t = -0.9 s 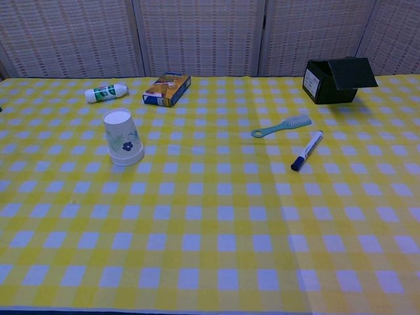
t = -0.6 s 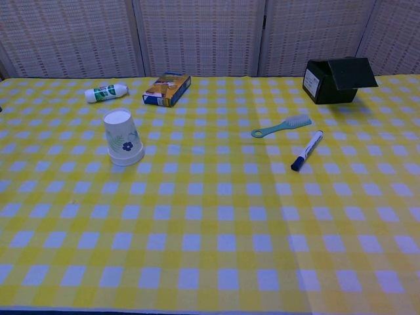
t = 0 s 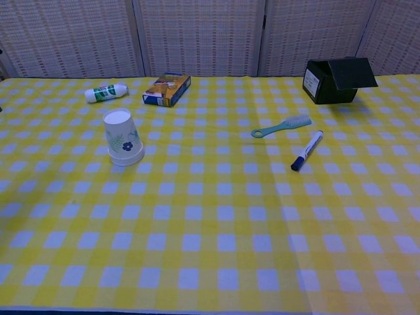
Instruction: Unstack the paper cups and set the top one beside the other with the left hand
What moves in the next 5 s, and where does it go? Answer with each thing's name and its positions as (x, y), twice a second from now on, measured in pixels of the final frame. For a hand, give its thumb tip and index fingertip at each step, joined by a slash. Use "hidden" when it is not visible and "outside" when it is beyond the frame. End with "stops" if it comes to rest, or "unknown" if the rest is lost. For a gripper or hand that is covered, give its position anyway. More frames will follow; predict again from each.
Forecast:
white paper cup with blue flower: (122, 134) (122, 134) (122, 134) (122, 134) (122, 134) (122, 134) (122, 134) (121, 130) (115, 117) (98, 98) (81, 93)
five-fingered robot hand: outside (33, 124)/(86, 79) (83, 133)/(127, 96) (95, 135)/(136, 103) (102, 133)/(135, 108) (106, 132)/(131, 112) (106, 131)/(128, 111) (104, 126)/(127, 107) (98, 112)/(121, 92) (78, 92)/(103, 70) (62, 88)/(85, 67)

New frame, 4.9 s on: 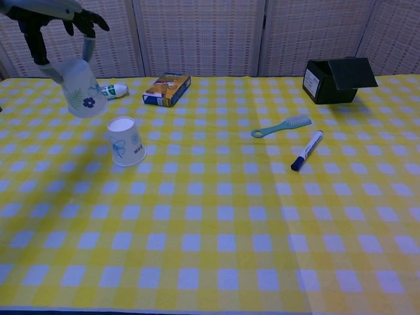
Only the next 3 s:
white paper cup with blue flower: (82, 89) (77, 112) (76, 129) (81, 135) (82, 139) stops
five-fingered robot hand: (63, 83)/(86, 62) (58, 107)/(79, 86) (58, 125)/(78, 104) (64, 131)/(83, 110) (63, 136)/(93, 109) (47, 117)/(90, 73) outside

